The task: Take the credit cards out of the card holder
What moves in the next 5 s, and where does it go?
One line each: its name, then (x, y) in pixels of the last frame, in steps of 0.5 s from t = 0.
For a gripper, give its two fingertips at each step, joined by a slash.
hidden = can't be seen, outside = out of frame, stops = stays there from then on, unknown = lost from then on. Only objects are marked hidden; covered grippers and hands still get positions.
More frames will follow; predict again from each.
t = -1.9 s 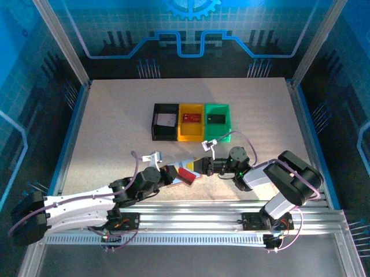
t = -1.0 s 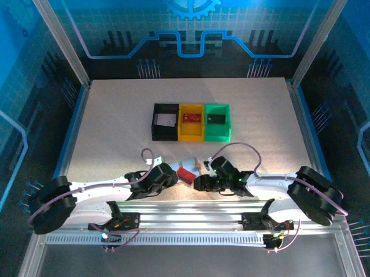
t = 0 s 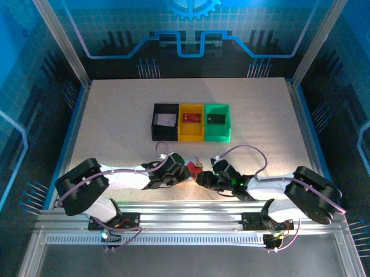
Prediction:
red credit card: (195, 171) (196, 171) (196, 170) (196, 169) (199, 169) (202, 169) (201, 167) (199, 164) (196, 164) (190, 164) (186, 167)
robot's left gripper: (184, 175)/(188, 172) (185, 175)/(189, 172) (186, 174)/(190, 172) (189, 174)/(193, 171) (188, 174)/(192, 172) (176, 178)/(183, 174) (179, 170)/(187, 165) (180, 163)/(188, 158) (185, 159)/(190, 155) (187, 157)/(187, 157) (174, 165)/(174, 165)
robot's right gripper: (197, 178)/(202, 180) (203, 174)/(209, 177) (200, 173)/(205, 175) (198, 171)/(201, 172) (202, 172)/(202, 172) (206, 174)/(207, 174) (207, 170)/(207, 170) (206, 166)/(206, 166) (202, 165)/(202, 165) (201, 166)/(201, 167) (206, 169)/(211, 167)

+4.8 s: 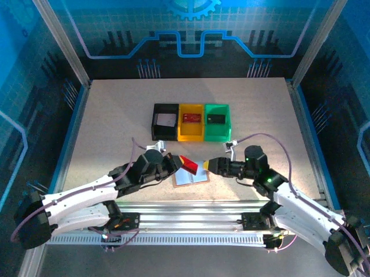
red credit card: (187, 164) (184, 170) (183, 175) (187, 177) (186, 174) (191, 151) (198, 123) (197, 114) (192, 118) stops
robot's left gripper: (181, 159)/(181, 159) (171, 166)/(171, 166) (176, 170)/(176, 170) (179, 170)/(179, 170) (179, 169)/(180, 167) (151, 159)/(166, 144) (124, 145)/(146, 139) (123, 148)/(146, 143) stops
robot's right gripper: (204, 164)/(208, 165) (201, 191)/(206, 180) (192, 193)/(196, 182) (191, 184)/(193, 180) (194, 178)/(194, 178) (202, 145)/(202, 145) (209, 116)/(209, 116) (202, 109)/(202, 109) (196, 115)/(196, 115) stops

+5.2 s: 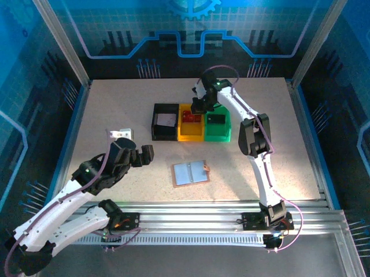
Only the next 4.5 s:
robot's left gripper: (123, 149)/(145, 145) (124, 150)/(146, 145) (124, 150)/(146, 145) (125, 150)/(147, 145) (118, 145)/(140, 138) (107, 145)/(125, 134) (113, 137)/(132, 131) (115, 131)/(134, 126) stops
robot's right gripper: (194, 113)/(194, 113) (193, 112)/(195, 112) (194, 107)/(196, 107) (191, 99)/(202, 97) (220, 106)/(243, 99) (245, 136)/(267, 134) (243, 134)/(264, 132) (243, 130)/(264, 129) stops

